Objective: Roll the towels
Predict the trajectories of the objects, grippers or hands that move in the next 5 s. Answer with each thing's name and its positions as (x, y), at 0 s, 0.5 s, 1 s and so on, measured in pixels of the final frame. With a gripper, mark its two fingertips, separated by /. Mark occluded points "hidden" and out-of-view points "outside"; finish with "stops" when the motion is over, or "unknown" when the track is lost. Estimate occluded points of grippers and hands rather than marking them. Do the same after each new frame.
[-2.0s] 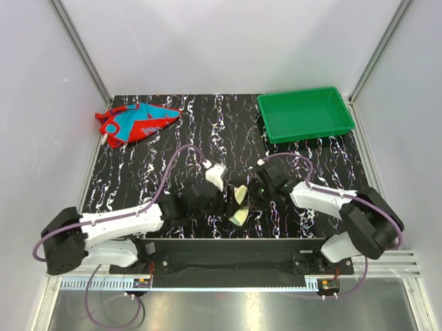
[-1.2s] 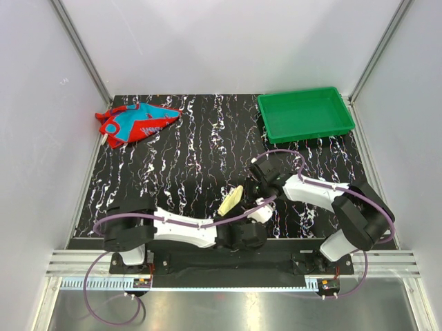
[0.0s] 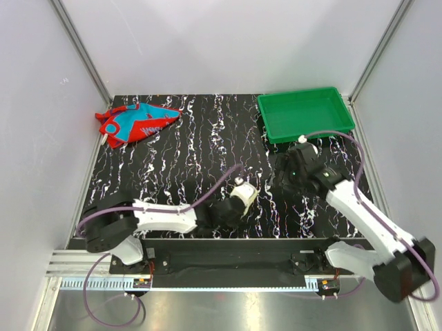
pale yellow towel: (243, 197) (238, 194) (234, 191) (229, 188) (229, 186) (249, 147) (275, 108) (279, 118) (269, 125) (265, 126) (270, 127)
green plastic tray: (305, 114) (305, 114) (305, 114) (305, 114) (305, 114) (305, 114) (305, 114) (305, 115) (300, 118) (295, 120) (295, 120)
robot's left gripper: (239, 212)/(240, 213) (226, 198)/(227, 198) (226, 197)/(226, 196) (223, 195)/(224, 195) (224, 195)/(224, 194) (214, 199)/(222, 195) (221, 209)/(229, 208) (226, 207)/(234, 207) (228, 206)/(236, 206) stops
robot's right gripper: (269, 182)/(289, 188) (258, 190)/(274, 196) (244, 188)/(257, 196) (227, 187)/(239, 193) (227, 188)/(228, 188) (241, 154)/(242, 154) (279, 98)/(280, 98) (276, 125)/(276, 125) (265, 131)/(268, 132) (259, 131)/(269, 132) (263, 130)/(275, 132)

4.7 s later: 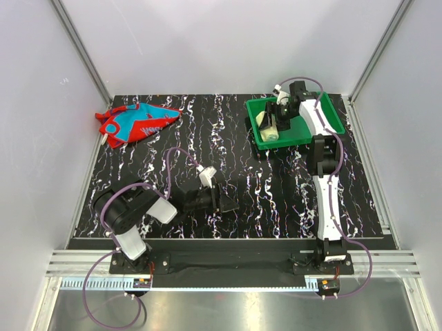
robot's left gripper: (230, 205)/(238, 206) (231, 204)/(239, 205) (232, 204)/(240, 205) (232, 204)/(240, 205) (232, 204)/(241, 205) (232, 204)/(241, 204) (225, 203)/(236, 203) (177, 160)/(197, 151) (136, 157)/(150, 141) (126, 159)/(135, 141) (131, 139)/(132, 138)
robot's right gripper: (260, 130)/(272, 132) (264, 132)/(279, 135) (269, 126)/(280, 129) (270, 128)/(277, 130) (257, 129)/(267, 132) (258, 127)/(275, 130) (261, 121)/(280, 123) (219, 195)/(239, 191) (230, 177)/(251, 179) (241, 163)/(260, 167) (243, 150)/(261, 154)

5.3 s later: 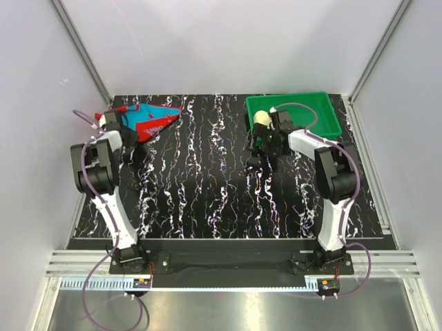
red and blue patterned towel: (139, 122) (190, 153) (209, 171) (209, 171) (209, 171) (209, 171) (212, 171) (222, 176) (229, 179) stops
robot's left gripper: (138, 139)/(138, 139) (197, 156)/(208, 152) (192, 182)/(214, 176) (167, 199)/(188, 189) (168, 202)/(188, 193) (168, 201)/(188, 192) (168, 202)/(189, 194) (168, 201)/(188, 193) (168, 199)/(187, 190) (167, 198)/(186, 188) (158, 192)/(174, 180)
robot's right gripper: (248, 149)/(265, 154) (266, 151)/(286, 155) (268, 173)/(290, 178) (234, 165)/(248, 164) (231, 168)/(239, 167) (230, 167)/(235, 166) (234, 167)/(234, 167) (248, 173)/(248, 173) (257, 186)/(258, 186) (264, 194)/(264, 194) (285, 213)/(285, 213)

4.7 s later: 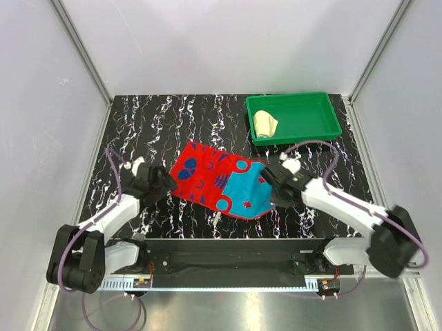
red and blue patterned towel: (227, 181) (232, 184) (234, 188) (234, 191) (233, 192) (233, 192) (233, 185) (234, 179) (233, 173) stops
robot's left gripper: (157, 197)/(175, 184) (166, 187)/(171, 183) (166, 191)/(166, 191) (165, 201)/(165, 201) (167, 212)/(167, 212) (168, 212)/(168, 212) (166, 182)/(166, 182) (172, 165)/(172, 165) (172, 150)/(172, 150) (174, 149)/(179, 146) (158, 157)/(178, 147)
robot's right gripper: (278, 203)/(278, 203) (286, 218)/(286, 218) (288, 226)/(288, 226) (288, 229)/(288, 229) (293, 217)/(293, 217) (289, 211)/(289, 211) (290, 195)/(290, 195) (294, 177)/(294, 177) (294, 167)/(294, 167) (286, 166)/(302, 172) (292, 166)/(312, 177)

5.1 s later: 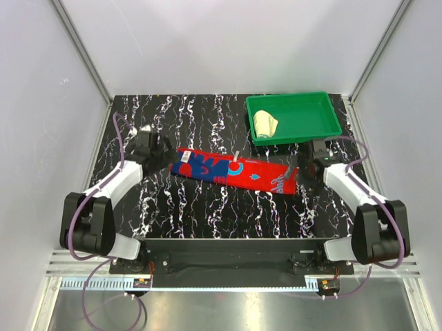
red and blue patterned towel: (233, 171) (233, 171) (232, 172) (229, 181) (227, 182) (227, 182) (227, 182) (225, 182) (218, 183) (212, 180) (208, 181)
robot's left gripper: (158, 168)/(178, 158) (165, 177)/(180, 168) (175, 172)/(175, 172) (167, 193)/(167, 193) (158, 201)/(171, 191) (158, 190)/(175, 182) (149, 182)/(172, 175) (140, 181)/(166, 177) stops
robot's right gripper: (287, 180)/(306, 191) (280, 184)/(296, 194) (285, 186)/(288, 188) (284, 185)/(293, 191) (285, 189)/(300, 199) (289, 192)/(295, 196) (291, 193)/(291, 193) (292, 182)/(292, 182) (266, 168)/(266, 168) (229, 166)/(229, 166) (210, 170)/(210, 170)

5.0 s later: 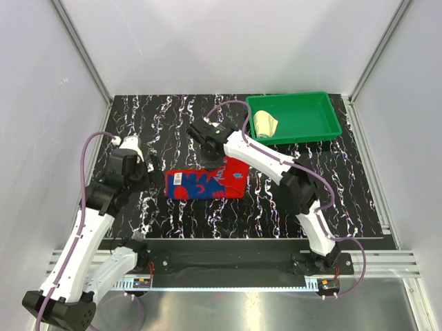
red and blue patterned towel: (208, 181) (203, 182) (198, 184) (195, 184) (195, 184) (195, 184) (195, 184) (195, 184) (196, 185) (200, 189) (201, 192)
robot's left gripper: (137, 180)/(163, 176) (134, 180)/(160, 175) (133, 180)/(159, 175) (132, 180)/(158, 175) (138, 179)/(163, 175) (203, 183)/(222, 190) (217, 188)/(229, 194) (220, 192)/(230, 197) (224, 194)/(224, 194) (226, 196)/(226, 196) (212, 204)/(212, 204)
robot's right gripper: (209, 171)/(209, 171) (194, 174)/(194, 174) (179, 180)/(179, 180) (163, 188)/(178, 188) (207, 170)/(227, 172) (265, 174)/(287, 181) (275, 182)/(298, 189) (278, 183)/(301, 190) (278, 184)/(301, 191) (275, 174)/(297, 182) (250, 176)/(265, 182)

